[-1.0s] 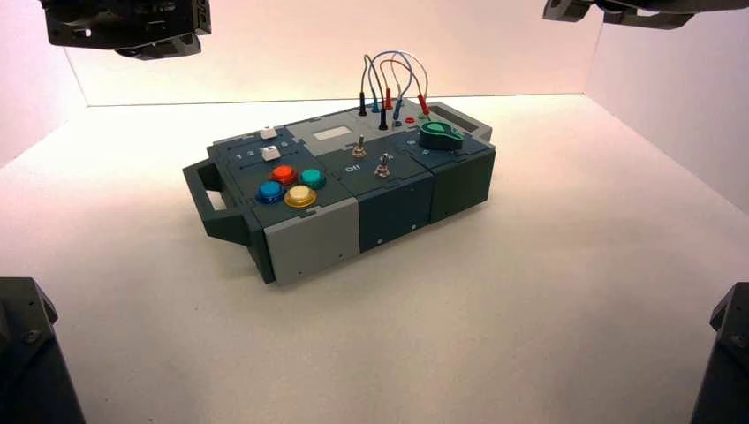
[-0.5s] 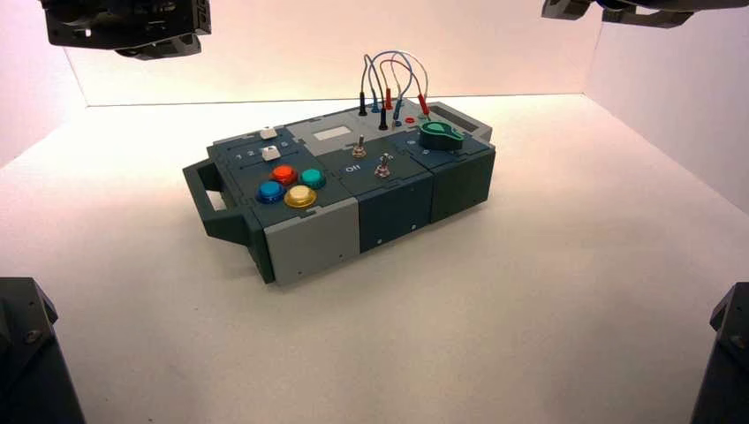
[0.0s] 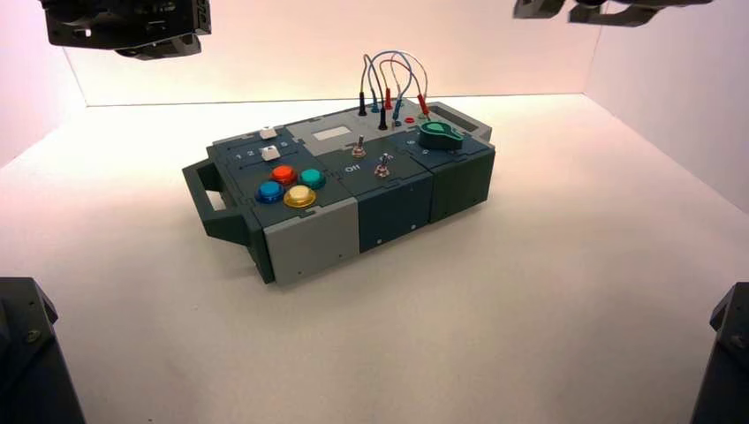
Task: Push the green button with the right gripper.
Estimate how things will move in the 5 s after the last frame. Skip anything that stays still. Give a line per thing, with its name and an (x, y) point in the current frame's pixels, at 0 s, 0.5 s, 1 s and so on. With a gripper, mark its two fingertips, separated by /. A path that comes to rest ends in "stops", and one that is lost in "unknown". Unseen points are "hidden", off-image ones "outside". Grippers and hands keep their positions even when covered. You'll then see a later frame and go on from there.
robot's right gripper: (509, 3)/(608, 16) (474, 31)/(540, 41) (455, 35)/(480, 40) (423, 61)/(423, 61) (374, 97)/(374, 97) (347, 116)/(347, 116) (320, 143)/(320, 143) (319, 155)/(320, 155) (315, 162)/(315, 162) (315, 173)/(315, 173) (314, 172)/(315, 172)

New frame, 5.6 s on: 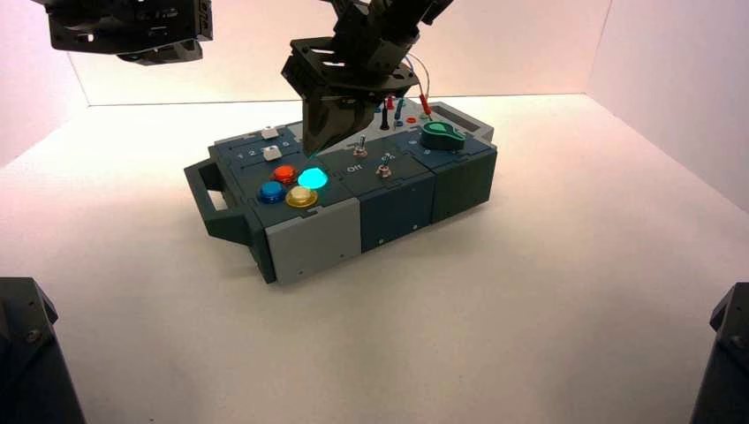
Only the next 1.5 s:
robot's right gripper: (310, 150)/(310, 150) (320, 130)/(320, 130) (358, 94)/(358, 94) (408, 71)/(408, 71)

